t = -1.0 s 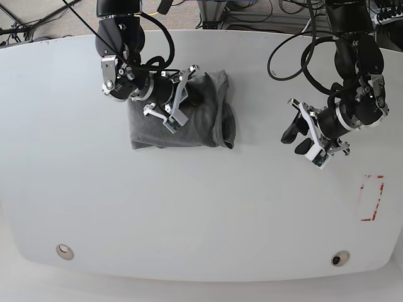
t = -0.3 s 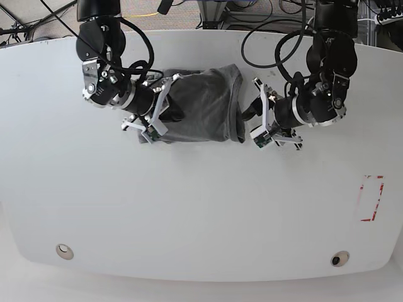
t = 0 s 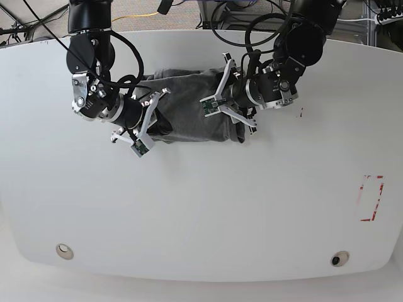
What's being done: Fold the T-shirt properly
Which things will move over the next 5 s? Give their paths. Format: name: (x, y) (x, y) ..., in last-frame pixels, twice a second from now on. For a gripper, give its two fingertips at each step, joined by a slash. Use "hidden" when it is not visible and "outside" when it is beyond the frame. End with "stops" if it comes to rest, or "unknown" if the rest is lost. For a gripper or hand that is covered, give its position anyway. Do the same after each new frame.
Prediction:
grey folded T-shirt: (192, 106) (192, 106) (189, 107) (209, 108) (225, 108) (225, 108) (225, 108) (263, 114) (331, 120) (382, 118) (395, 113)
robot's left gripper: (219, 112)/(214, 98) (223, 104)/(219, 90) (229, 128)/(225, 115) (246, 159)/(241, 146) (252, 181)/(245, 167) (247, 168)/(231, 157) (234, 139)/(214, 127) (248, 133)/(230, 121) (352, 136)/(333, 131) (395, 135)/(379, 130) (402, 152)/(387, 143)
robot's right gripper: (168, 133)/(168, 133) (153, 140)/(152, 140) (154, 100)/(153, 100) (189, 72)/(189, 72) (197, 82)/(196, 83) (163, 102)/(163, 103) (147, 106)/(146, 106) (144, 104)/(143, 104) (135, 104)/(135, 104) (138, 100)/(137, 100) (136, 96)/(136, 96)

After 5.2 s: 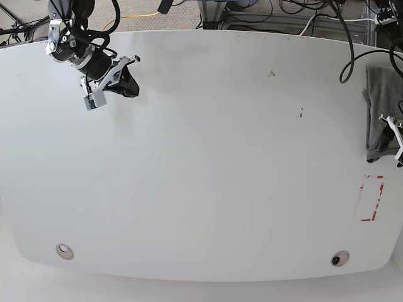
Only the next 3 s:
robot's left gripper: (398, 166)/(382, 155) (350, 174)/(330, 164) (299, 133)/(276, 124) (291, 85)/(270, 75) (291, 37)/(271, 26) (287, 4)/outside (282, 14)/(268, 11)
robot's right gripper: (136, 98)/(135, 98) (128, 105)/(128, 106) (127, 96)/(126, 96) (123, 53)/(122, 53) (135, 3)/(134, 3) outside outside

